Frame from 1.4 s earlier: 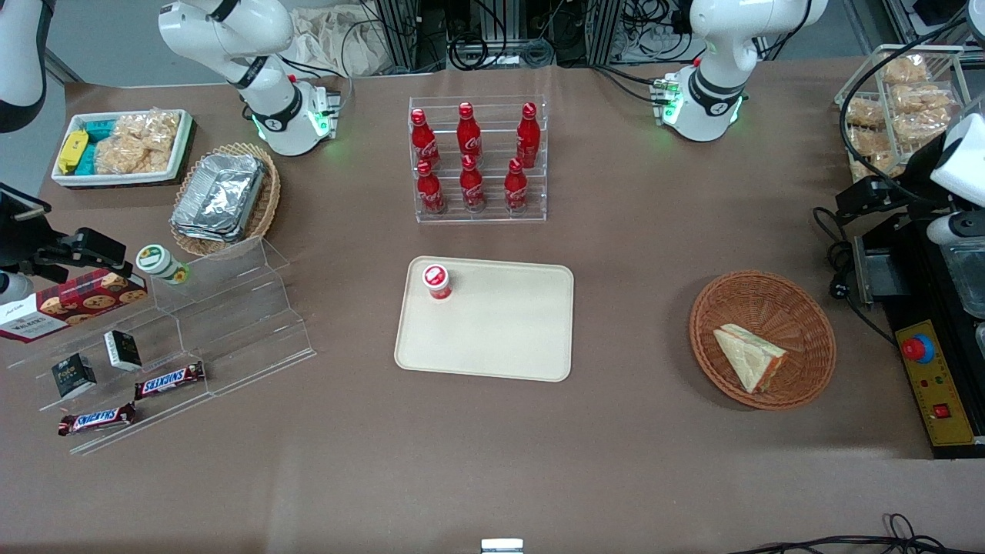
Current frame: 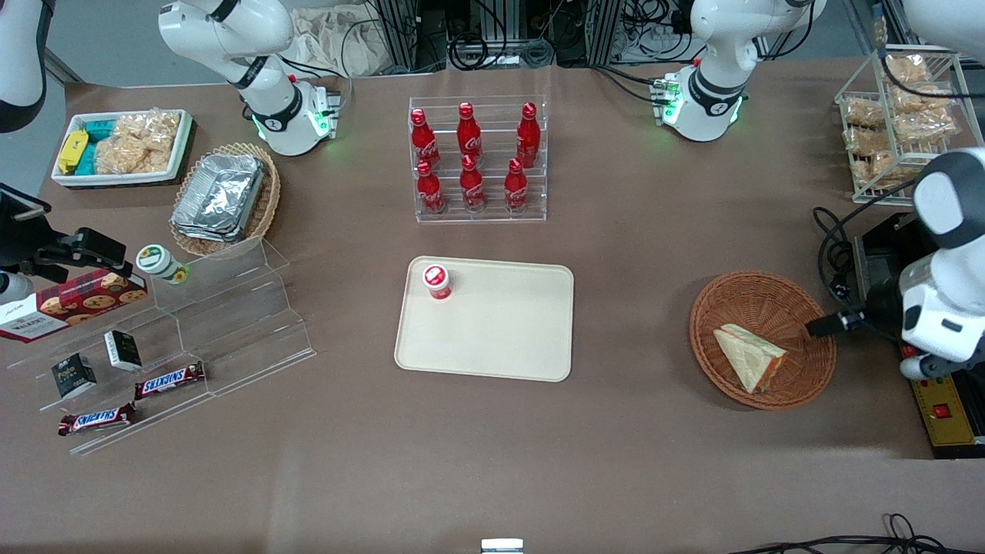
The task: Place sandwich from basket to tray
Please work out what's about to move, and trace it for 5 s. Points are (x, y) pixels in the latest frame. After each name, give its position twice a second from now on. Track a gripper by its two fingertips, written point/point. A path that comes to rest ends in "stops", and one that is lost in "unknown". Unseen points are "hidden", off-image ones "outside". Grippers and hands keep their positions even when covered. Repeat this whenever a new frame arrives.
triangular wrapped sandwich: (749, 356) (749, 356) (749, 356) (748, 356) (766, 339) (784, 287) (779, 251) hidden hidden hidden hidden
gripper: (816, 339)/(860, 323) (783, 378)/(820, 360) (765, 381)/(798, 363) (753, 378)/(774, 367) (776, 368)/(783, 365) (802, 312)/(811, 310) (732, 233)/(743, 231) (620, 253)/(628, 250) (567, 313)/(574, 310) (540, 321)/(547, 319) (537, 329)/(552, 322)

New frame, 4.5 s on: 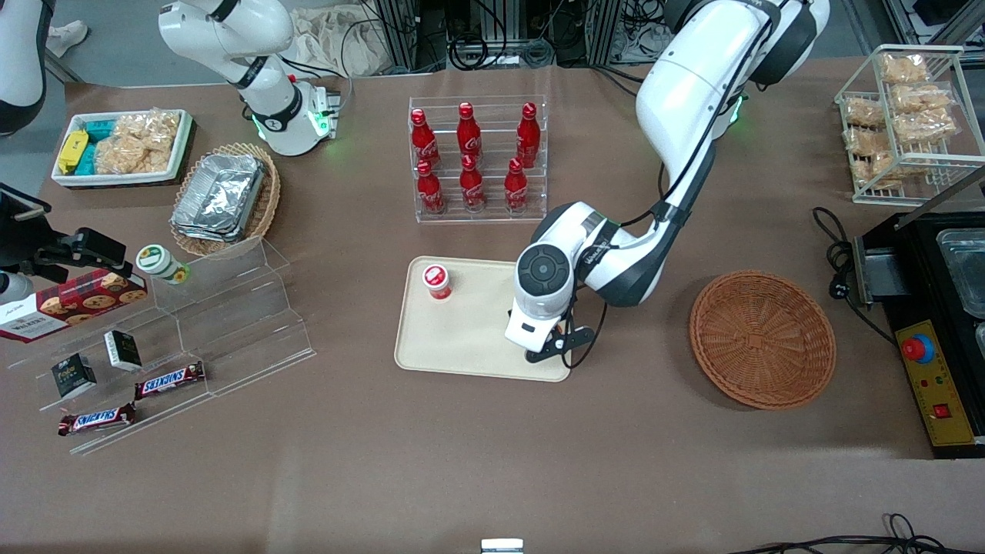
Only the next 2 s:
gripper: (540, 321)/(547, 319) (537, 329)/(552, 322) (539, 339)/(580, 316) (669, 328)/(711, 290) (797, 316)/(844, 282)

